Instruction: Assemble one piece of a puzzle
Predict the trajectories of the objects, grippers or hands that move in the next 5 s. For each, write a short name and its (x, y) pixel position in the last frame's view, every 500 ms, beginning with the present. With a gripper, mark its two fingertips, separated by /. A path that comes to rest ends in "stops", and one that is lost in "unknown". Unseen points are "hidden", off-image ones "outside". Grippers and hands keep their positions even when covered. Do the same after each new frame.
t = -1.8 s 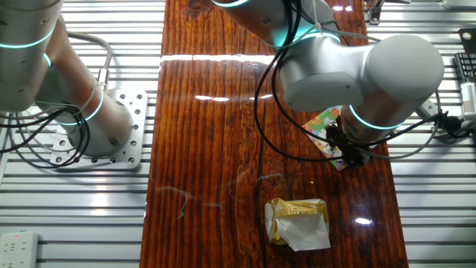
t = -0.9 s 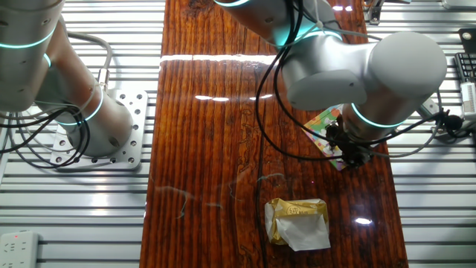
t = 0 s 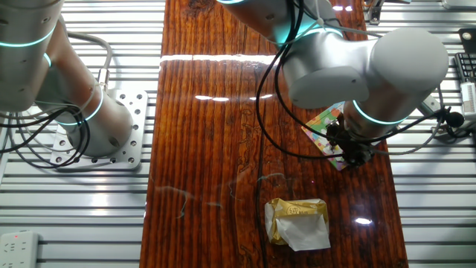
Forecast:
gripper: (335, 148)/(345, 160) (335, 147)/(345, 159) (340, 152)/(342, 155) (341, 154)/(341, 154) (341, 154)/(341, 154) (341, 154)/(341, 154) (340, 155)/(340, 155) (340, 155)/(340, 155) (341, 154)/(341, 154) (342, 151)/(342, 151) (352, 145)/(352, 145)

